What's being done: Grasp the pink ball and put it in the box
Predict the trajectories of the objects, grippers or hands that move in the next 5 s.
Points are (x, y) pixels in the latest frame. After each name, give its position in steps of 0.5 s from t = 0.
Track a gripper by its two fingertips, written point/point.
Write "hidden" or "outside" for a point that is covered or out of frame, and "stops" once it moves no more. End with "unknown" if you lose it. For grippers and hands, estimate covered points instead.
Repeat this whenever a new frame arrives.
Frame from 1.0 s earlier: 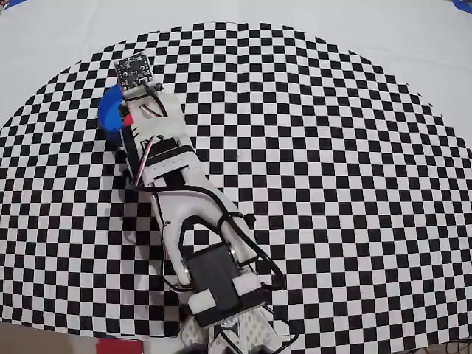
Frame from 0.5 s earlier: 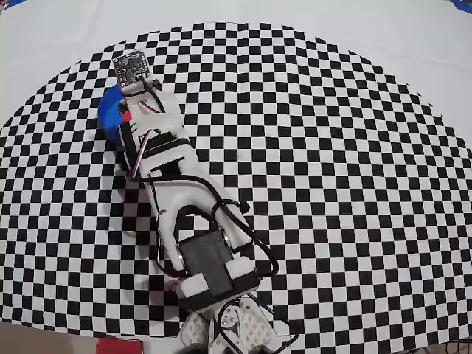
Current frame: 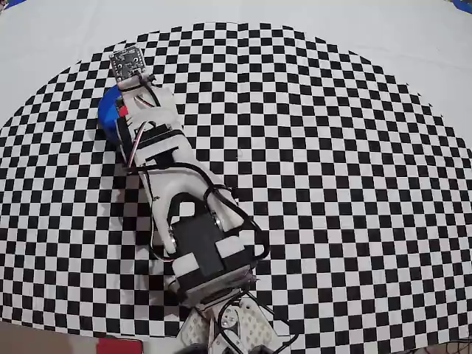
gripper: (139, 69)/(128, 75) (136, 68)/(125, 73) (136, 66)/(124, 72) (135, 64)/(124, 69) (135, 65)/(124, 70) (135, 65)/(124, 71) (134, 61)/(97, 79) (147, 42)/(133, 46) (180, 34)/(179, 34) (230, 76)/(230, 75) (234, 115)/(234, 114)

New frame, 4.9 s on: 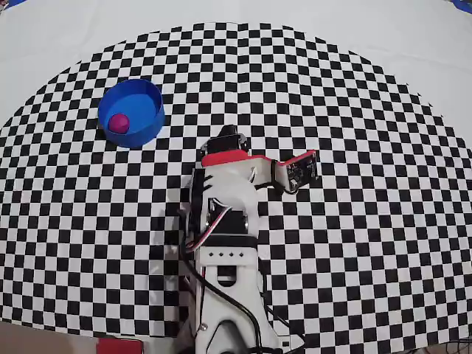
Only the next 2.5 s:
gripper: (236, 107)/(236, 107) (232, 139)/(232, 139) (227, 157)/(227, 157) (227, 161)/(226, 161) stops

